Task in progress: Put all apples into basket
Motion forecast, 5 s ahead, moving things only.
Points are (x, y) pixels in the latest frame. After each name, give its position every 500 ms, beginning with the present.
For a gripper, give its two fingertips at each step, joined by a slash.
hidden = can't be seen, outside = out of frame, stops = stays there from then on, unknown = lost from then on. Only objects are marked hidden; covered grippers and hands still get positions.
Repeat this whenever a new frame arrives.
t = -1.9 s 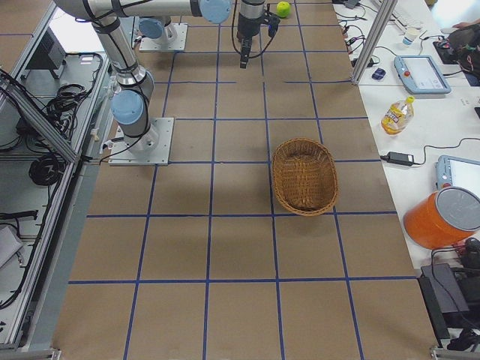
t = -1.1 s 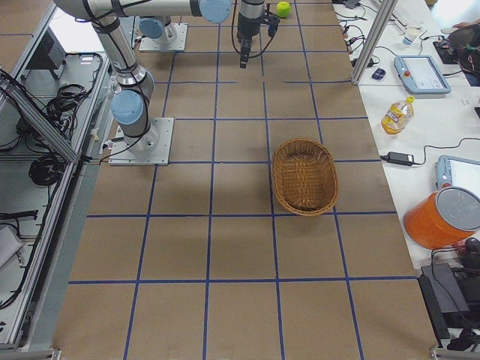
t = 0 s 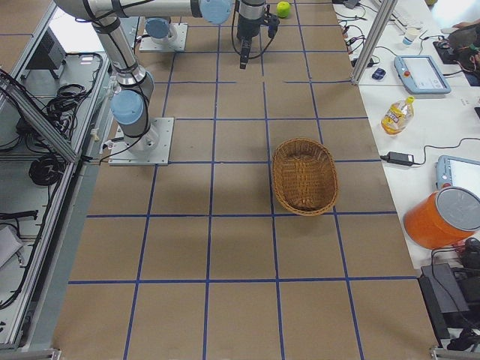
dark red apple: hidden hidden hidden hidden (265, 58) (263, 67) (261, 75) stops
robot's left gripper: (242, 24)/(240, 34) (245, 28)/(244, 38) (248, 30)/(247, 39) (257, 33)/(260, 41) (263, 56)/(268, 62) (262, 67)/(266, 75) (269, 55)/(275, 63) (271, 24)/(276, 32) outside/(264, 7) outside/(254, 1) (250, 2)/(248, 10)
robot's right gripper: (245, 53)/(243, 68) (246, 54)/(244, 69) (247, 56)/(245, 71) (248, 65)/(246, 80) (255, 68)/(253, 83) (257, 72)/(255, 87) (260, 74)/(258, 89) (265, 66)/(262, 80) (270, 62)/(266, 76) (270, 63)/(265, 76) (267, 68)/(263, 80)

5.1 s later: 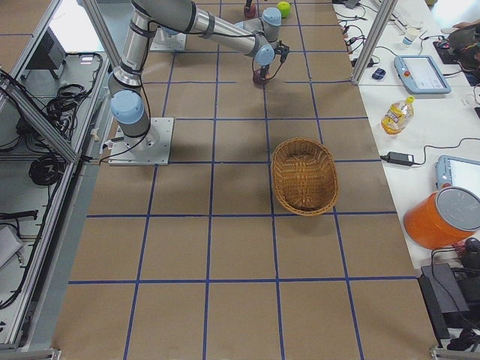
dark red apple: (261, 77) (262, 73) (263, 71) (275, 103) (287, 136) (293, 161) (297, 183) (300, 193) (303, 189) stops
red-yellow apple: (250, 10) hidden hidden hidden (263, 63) (262, 67) (261, 72) (260, 76) hidden (260, 76) (260, 76)
robot's left gripper: (250, 3)/(248, 11) (250, 6)/(248, 13) (255, 6)/(253, 12) (265, 17)/(263, 24) (267, 44)/(269, 51) (259, 68)/(261, 76) (264, 67)/(267, 76) (280, 39)/(285, 47) (281, 0)/(284, 8) outside/(290, 4) outside/(288, 7)
robot's right gripper: (267, 68)/(263, 80) (266, 71)/(263, 81) (268, 63)/(266, 73) (279, 74)/(277, 84) (289, 119)/(289, 132) (301, 164)/(305, 178) (304, 185)/(309, 199) (302, 182)/(307, 199) (293, 143)/(300, 160) (287, 90)/(289, 106) (273, 60)/(272, 74)

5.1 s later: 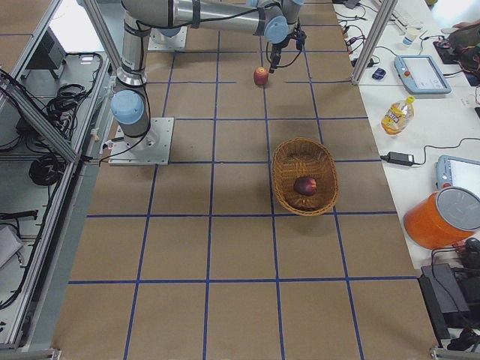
red-yellow apple: (260, 76) (260, 76) (260, 76) (261, 76) (263, 75) (267, 77) (276, 93) (284, 127) (294, 149) (301, 166) (301, 171)
robot's left gripper: outside/(287, 8) (287, 8)/(286, 15) (284, 7)/(283, 14) (283, 6)/(282, 13) (286, 12)/(286, 19) (282, 29)/(285, 38) (268, 56)/(271, 67) (264, 65)/(266, 76) (269, 48)/(272, 59) (265, 6)/(268, 16) outside
robot's right gripper: (272, 59)/(270, 72) (260, 60)/(260, 72) (259, 63)/(259, 75) (261, 67)/(261, 79) (261, 71)/(261, 81) (268, 68)/(267, 78) (276, 85)/(276, 97) (286, 123)/(288, 137) (299, 152)/(302, 166) (300, 159)/(303, 173) (302, 162)/(306, 176)

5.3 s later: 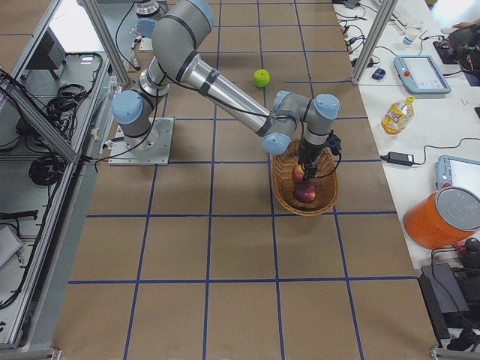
green apple: (261, 78) (261, 78) (261, 78) (261, 78) (261, 78) (261, 78) (261, 78) (263, 78) (274, 77) (285, 92) (295, 120)
robot's right gripper: (300, 165)/(304, 180) (297, 154)/(301, 171) (292, 105)/(293, 122) (282, 75)/(281, 90) (271, 69)/(268, 82) (266, 68)/(263, 80) (264, 70)/(262, 82) (265, 71)/(263, 83) (276, 66)/(273, 78) (291, 84)/(290, 97) (299, 115)/(300, 129)

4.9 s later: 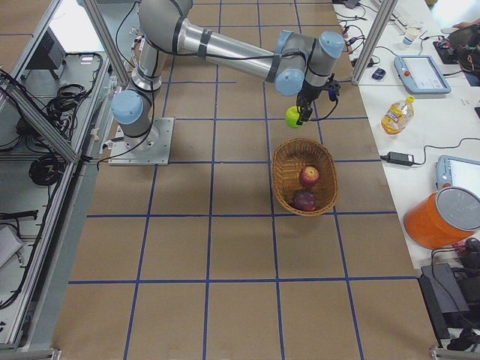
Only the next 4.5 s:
green apple: (295, 117) (298, 139) (298, 150) (295, 155) stops
robot's right gripper: (298, 111)/(299, 125) (301, 134)/(304, 149) (300, 143)/(303, 158) (295, 146)/(297, 163) (288, 124)/(291, 142) (271, 80)/(273, 96) (254, 58)/(253, 72) (254, 50)/(253, 65) (254, 53)/(253, 68) (253, 49)/(251, 64)

